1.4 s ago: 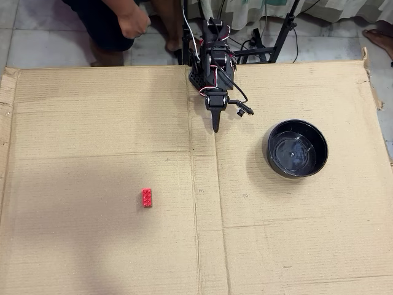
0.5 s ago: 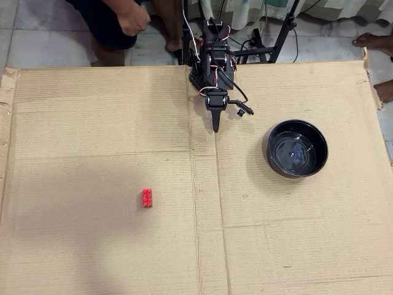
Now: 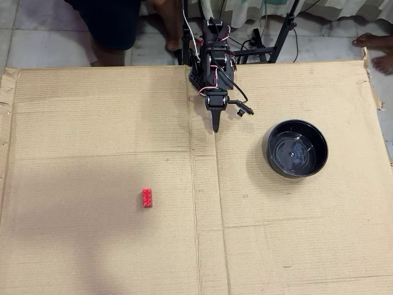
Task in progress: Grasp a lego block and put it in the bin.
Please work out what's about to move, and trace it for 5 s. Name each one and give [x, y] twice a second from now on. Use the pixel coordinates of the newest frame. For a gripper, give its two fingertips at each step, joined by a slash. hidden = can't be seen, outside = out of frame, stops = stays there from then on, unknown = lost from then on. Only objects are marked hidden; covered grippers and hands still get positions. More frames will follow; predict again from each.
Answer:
gripper: [215, 133]/[215, 133] [215, 133]/[215, 133] [215, 133]/[215, 133] [215, 133]/[215, 133] [215, 133]/[215, 133] [217, 132]/[212, 135] [221, 146]/[205, 148] [189, 178]/[166, 176] [157, 195]/[135, 190] [150, 198]/[129, 193] [151, 200]/[131, 195]

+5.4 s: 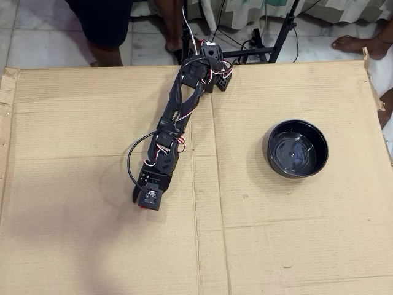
red lego block: [146, 199] hidden hidden [259, 170] [297, 142] [304, 139] [296, 151] stops
gripper: [148, 208]/[134, 204] [149, 208]/[142, 206] [201, 206]/[194, 205] [268, 176]/[261, 178] [307, 144]/[302, 148] [315, 137]/[305, 146] [301, 148]/[289, 156] [250, 151]/[236, 155] [225, 142]/[211, 143] [223, 141]/[209, 142] [222, 137]/[221, 137]

